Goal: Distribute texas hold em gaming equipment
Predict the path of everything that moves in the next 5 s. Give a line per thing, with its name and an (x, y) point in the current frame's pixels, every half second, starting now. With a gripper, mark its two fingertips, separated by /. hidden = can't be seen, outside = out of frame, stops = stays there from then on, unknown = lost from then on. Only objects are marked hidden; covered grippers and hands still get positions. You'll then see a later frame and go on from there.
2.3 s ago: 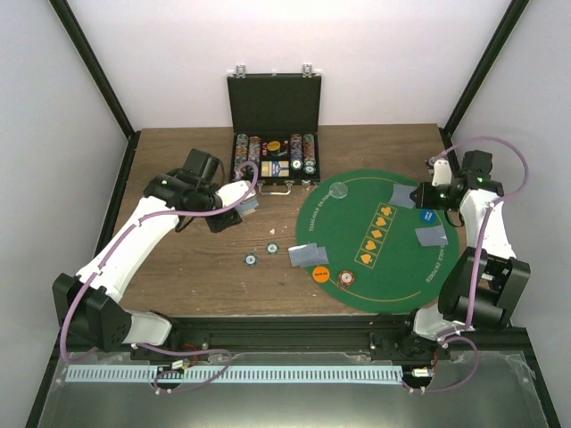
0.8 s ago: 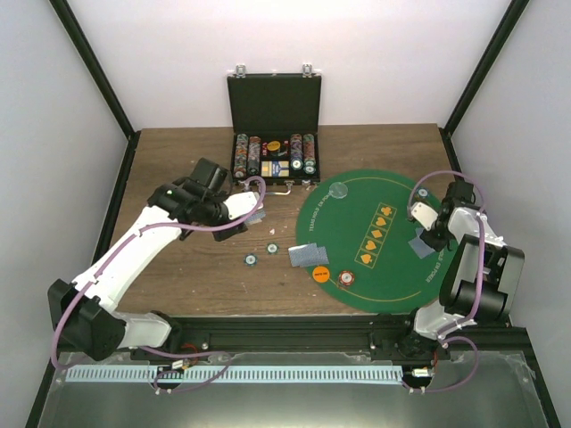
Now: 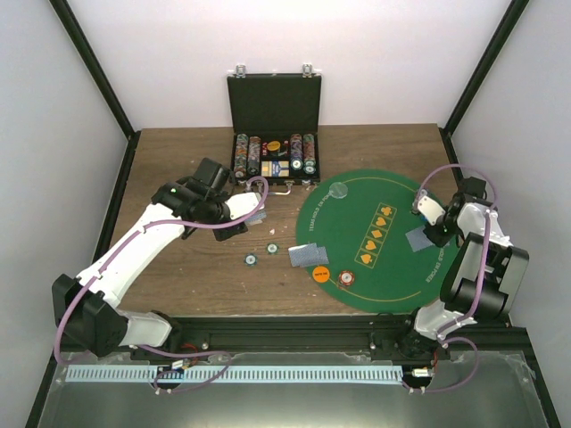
blue-backed playing card: (420, 238) (427, 238) (431, 239) (430, 239) (432, 234) (434, 234) hidden hidden hidden hidden hidden
robot's right gripper: (429, 232)/(429, 232) (436, 232)/(436, 232) (440, 231)/(440, 231) (439, 239)/(454, 227) (452, 207)/(483, 188) (416, 106)/(458, 94) (293, 185)/(307, 176) (266, 204)/(273, 201) (255, 199)/(261, 194) (253, 201)/(260, 197) (258, 198)/(261, 196)

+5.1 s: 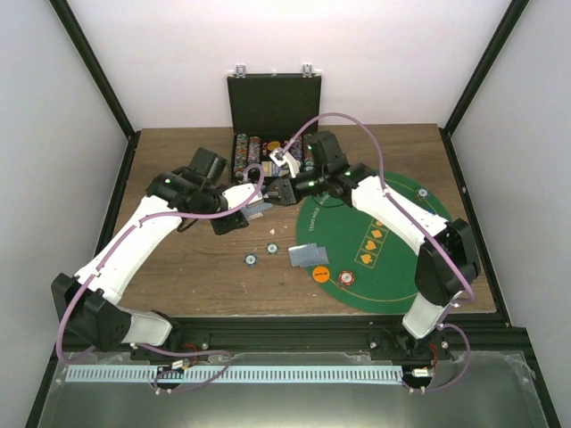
four of clubs card: (256, 204) (256, 203) (256, 202) (258, 200) (264, 193) (277, 183) (306, 178) hidden hidden (346, 251) (353, 254)
robot's right gripper: (259, 198)/(262, 196) (260, 197)/(262, 196) (261, 195)/(261, 195) (262, 197)/(262, 197) (269, 190)/(269, 190) (277, 182)/(277, 182) (301, 150)/(301, 150) (341, 196)/(341, 196) (342, 221)/(342, 221) (350, 252)/(350, 252) (359, 262)/(359, 262)

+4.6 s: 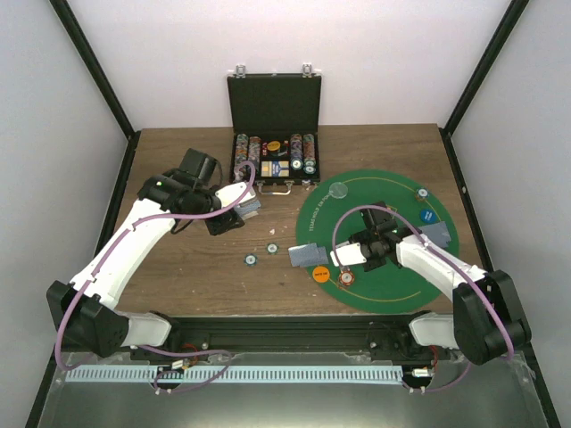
four of clubs card: (348, 252) (354, 255) (357, 256) (358, 257) (358, 257) (358, 258) (357, 260) (359, 260) stops
robot's right gripper: (353, 254)/(353, 254) (360, 264)/(360, 264) (368, 271)/(362, 258) (358, 201)/(369, 176) (349, 217)/(370, 219) (346, 238)/(362, 240) (342, 244)/(354, 244) (334, 239)/(345, 238) (332, 254)/(336, 254) (340, 258)/(343, 258) (352, 235)/(355, 235)

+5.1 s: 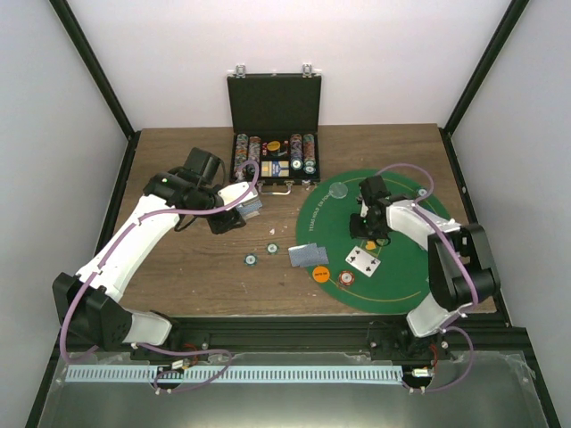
red diamonds card: (248, 204) (248, 204) (248, 204) (248, 204) (249, 204) (250, 205) (251, 203) (253, 201) (267, 190) (331, 170) (372, 203)
robot's right gripper: (357, 235)/(358, 235) (355, 242)/(355, 242) (354, 246)/(354, 246) (304, 184)/(316, 182) (261, 201)/(268, 194) (250, 198)/(256, 193) (255, 196)/(258, 194) (259, 193)/(259, 193) (274, 185)/(274, 185) (338, 164)/(338, 164) (381, 207)/(381, 207)

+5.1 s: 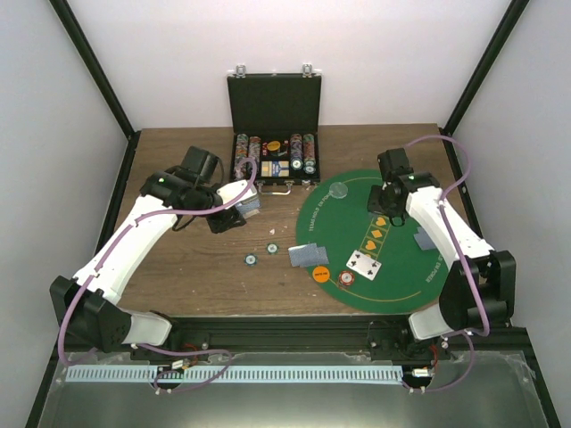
red diamonds card: (377, 209) (393, 242) (396, 255) (389, 255) (381, 252) (374, 249) stops
robot's right gripper: (382, 208)/(382, 208) (402, 233)/(402, 233) (398, 253)/(398, 253) (376, 242)/(376, 242) (367, 240)/(367, 240) (365, 241)/(365, 241) (364, 241)/(366, 242) (359, 239)/(371, 242) (388, 230)/(401, 238) (397, 259)/(397, 259) (393, 257)/(393, 257)

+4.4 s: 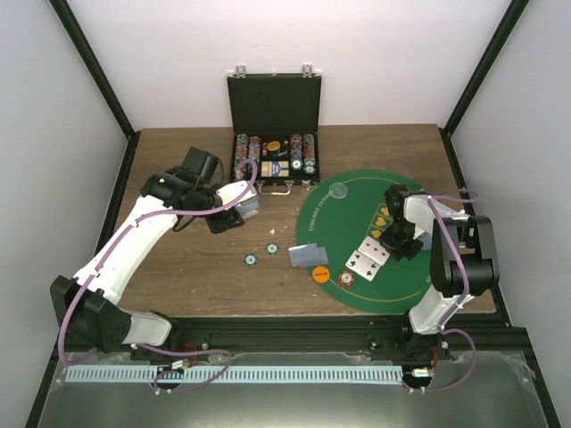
robot's right gripper: (398, 259)/(398, 259) (396, 258)/(396, 258) (389, 252)/(389, 252) (381, 201)/(391, 207) (286, 177)/(298, 168) (252, 201)/(262, 193) (244, 203)/(255, 196) (253, 197)/(261, 191) (259, 193)/(261, 192) (256, 195)/(260, 192) (261, 191)/(261, 191)

